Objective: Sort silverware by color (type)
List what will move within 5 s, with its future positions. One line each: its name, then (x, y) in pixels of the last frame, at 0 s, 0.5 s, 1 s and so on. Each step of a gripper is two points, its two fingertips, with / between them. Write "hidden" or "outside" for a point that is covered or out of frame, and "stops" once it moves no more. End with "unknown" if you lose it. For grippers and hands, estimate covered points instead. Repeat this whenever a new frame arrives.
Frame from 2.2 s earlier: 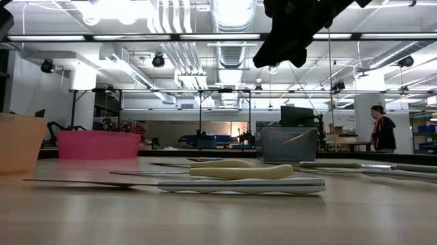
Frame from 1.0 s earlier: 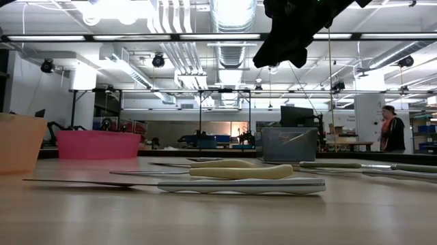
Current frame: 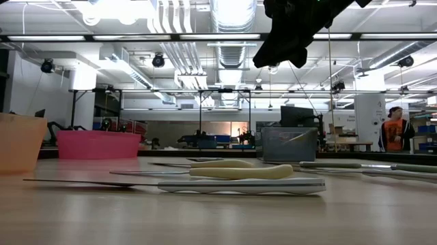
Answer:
robot's left gripper: outside outside outside outside outside outside outside outside (54, 30)/(54, 30) (129, 71)/(129, 71) (167, 68)/(167, 68)
robot's right gripper: (255, 62)/(256, 65) (255, 62)/(256, 65) (255, 62)/(256, 65) (255, 62)/(256, 65) (255, 62)/(256, 65) (255, 62)/(256, 65) (255, 62)/(256, 65) (255, 61)/(256, 64) (256, 53)/(257, 57) (255, 58)/(256, 62) (242, 72)/(244, 75)

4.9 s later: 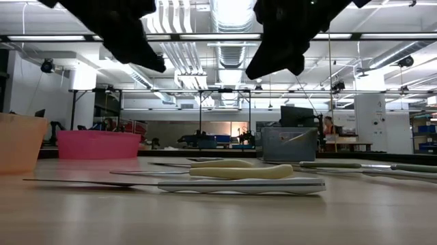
cream-handled knife: (203, 164) (203, 164) (203, 164) (203, 164) (203, 164) (203, 164) (203, 164) (203, 164) (201, 164) (199, 162) (204, 154)
robot's left gripper: (164, 68)/(164, 68) (170, 69)/(170, 69) (161, 86)/(161, 86) (166, 83)/(166, 83) stops
robot's right gripper: (248, 73)/(249, 76) (219, 76)/(221, 78) (237, 96)/(238, 97) (227, 104)/(230, 105) (219, 107)/(225, 110) (203, 129)/(210, 130) (209, 170)/(217, 167) (209, 173)/(216, 170) (209, 174)/(216, 171) (209, 172)/(211, 171) (208, 151)/(210, 151)

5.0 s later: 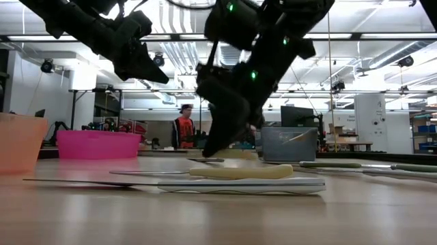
cream-handled knife: (204, 154) (221, 118) (241, 78) (274, 96) (300, 113) (300, 124) (298, 128) (297, 131) stops
robot's left gripper: (167, 80)/(167, 80) (168, 79)/(168, 79) (169, 78)/(169, 78) (170, 75)/(170, 75) (172, 73)/(172, 73) (172, 73)/(172, 73) (172, 73)/(172, 73) (172, 73)/(172, 73) (170, 74)/(170, 74) (191, 63)/(191, 63) (187, 81)/(187, 81)
robot's right gripper: (208, 151)/(210, 151) (227, 114)/(228, 114) (247, 77)/(249, 78) (280, 93)/(283, 93) (302, 113)/(304, 113) (293, 125)/(295, 125) (290, 128)/(292, 127) (289, 128)/(293, 127) (281, 106)/(284, 106) (262, 69)/(263, 70) (287, 77)/(287, 78)

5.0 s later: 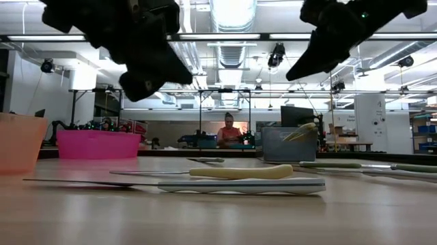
green-handled knife: (206, 160) (206, 160) (206, 160) (206, 160) (206, 160) (206, 160) (206, 160) (206, 160) (206, 160) (190, 162) (165, 165)
robot's left gripper: (187, 81)/(187, 81) (176, 96)/(176, 96) (186, 101)/(186, 101) (180, 109)/(180, 109) (141, 116)/(141, 116) (127, 67)/(127, 67) (139, 53)/(139, 53) (148, 48)/(148, 48) (149, 46)/(149, 46) (152, 46)/(152, 46) (154, 43)/(154, 43)
robot's right gripper: (287, 77)/(287, 78) (281, 48)/(280, 50) (267, 39)/(266, 43) (245, 68)/(247, 70) (232, 93)/(234, 94) (222, 95)/(225, 95) (212, 122)/(219, 122) (202, 141)/(210, 140) (204, 157)/(212, 155) (194, 163)/(202, 163) (180, 137)/(187, 140)

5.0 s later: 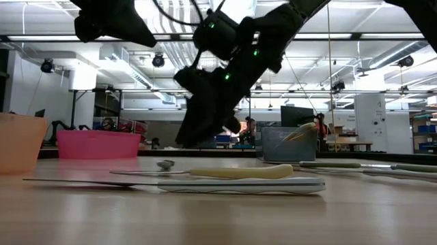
green-handled knife: (165, 165) (164, 166) (164, 166) (164, 166) (166, 167) (166, 165) (163, 161) (156, 164) (150, 165) stops
robot's left gripper: (154, 43)/(154, 43) (162, 59)/(162, 59) (167, 123)/(167, 123) (163, 145)/(174, 143) (162, 162)/(180, 162) (161, 165)/(172, 165) (159, 161)/(161, 162) (155, 111)/(155, 111) (161, 92)/(161, 92) (169, 115)/(169, 115) (158, 141)/(158, 140)
robot's right gripper: (180, 137)/(187, 140) (223, 93)/(226, 95) (252, 48)/(253, 52) (270, 37)/(270, 40) (270, 44)/(270, 46) (270, 51)/(271, 53) (270, 50)/(271, 53) (270, 51)/(271, 53) (271, 51)/(271, 53) (260, 59)/(261, 62) (214, 93)/(215, 94)

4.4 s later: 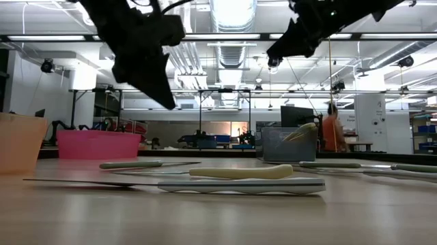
green-handled knife: (150, 165) (150, 165) (150, 165) (149, 164) (149, 164) (145, 161) (141, 161) (140, 163) (139, 163) (142, 162) (145, 162)
robot's left gripper: (171, 108)/(171, 108) (158, 138)/(158, 138) (153, 144)/(157, 145) (152, 160)/(157, 163) (151, 173)/(152, 174) (151, 155)/(151, 155) (147, 136)/(147, 136) (147, 146)/(151, 146) (141, 168)/(148, 171) (144, 169)/(145, 169) (155, 139)/(155, 139)
robot's right gripper: (265, 55)/(267, 58) (221, 82)/(221, 83) (207, 125)/(207, 125) (205, 125)/(205, 124) (206, 127)/(206, 127) (209, 130)/(209, 130) (209, 130)/(209, 130) (209, 130)/(209, 130) (209, 130)/(209, 130) (209, 131)/(209, 130) (213, 134)/(213, 134)

